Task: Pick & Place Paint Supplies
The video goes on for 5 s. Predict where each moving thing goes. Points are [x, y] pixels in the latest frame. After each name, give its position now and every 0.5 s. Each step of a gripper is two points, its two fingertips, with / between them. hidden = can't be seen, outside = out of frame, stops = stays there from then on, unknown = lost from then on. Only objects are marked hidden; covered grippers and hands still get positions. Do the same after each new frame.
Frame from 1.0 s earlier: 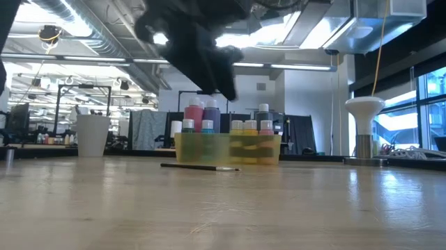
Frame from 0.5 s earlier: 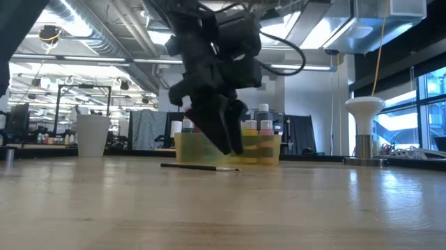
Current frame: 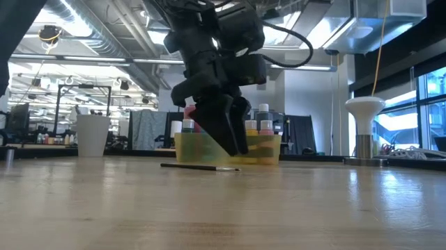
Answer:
black-handled paintbrush: [200, 167] [200, 167] [200, 167] [200, 167] [197, 166] [194, 88] [157, 69] [111, 69] [103, 80] [104, 93] [105, 116]
robot's left gripper: [242, 151]/[231, 151] [235, 165]/[226, 167] [236, 170]/[230, 172] [227, 177]/[223, 179] [223, 183]/[223, 183] [223, 123]/[223, 123] [167, 23]/[167, 23] [115, 47]/[115, 47] [110, 54]/[110, 54] [111, 75]/[111, 75] [110, 85]/[114, 85]

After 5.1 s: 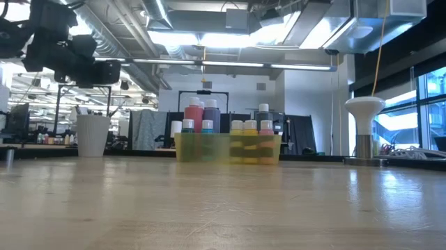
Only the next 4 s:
robot's left gripper: [108, 83]/[115, 83] [120, 69]/[121, 68] [120, 66]/[121, 66] [125, 67]/[125, 67] stops
robot's right gripper: outside outside outside [430, 44]/[430, 44] [444, 59]/[444, 59] [429, 62]/[428, 62] stops

